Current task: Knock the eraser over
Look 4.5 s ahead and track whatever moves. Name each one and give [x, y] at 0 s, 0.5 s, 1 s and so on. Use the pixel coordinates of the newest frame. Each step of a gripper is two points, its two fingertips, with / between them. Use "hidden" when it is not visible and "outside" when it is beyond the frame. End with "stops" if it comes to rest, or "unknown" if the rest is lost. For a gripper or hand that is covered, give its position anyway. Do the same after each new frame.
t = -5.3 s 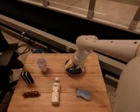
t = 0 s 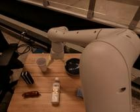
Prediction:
black eraser with white stripes: [27, 78] [27, 78] [27, 78] [27, 78] [27, 78] [27, 78] [27, 78] [28, 77] [30, 75] [31, 73]
robot's right gripper: [49, 68]/[65, 66] [51, 67]/[57, 67] [42, 70]/[43, 70] [36, 78]/[37, 78] [36, 76]/[37, 76] [25, 85]/[26, 85] [15, 91]/[16, 90] [27, 83]/[28, 83] [30, 78]/[31, 78] [19, 77]/[20, 77]

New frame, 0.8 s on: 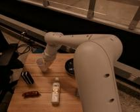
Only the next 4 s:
black eraser with white stripes: [27, 78] [27, 78] [27, 78] [27, 78] [27, 78] [27, 78] [29, 76] [31, 74] [32, 72]
robot's right gripper: [47, 68]/[48, 68] [37, 76]/[38, 76] [36, 77]/[37, 77] [30, 80]/[31, 80] [17, 90]/[18, 90] [18, 87]/[19, 87] [31, 79]/[32, 79] [24, 77]/[25, 77] [19, 75]/[20, 75]

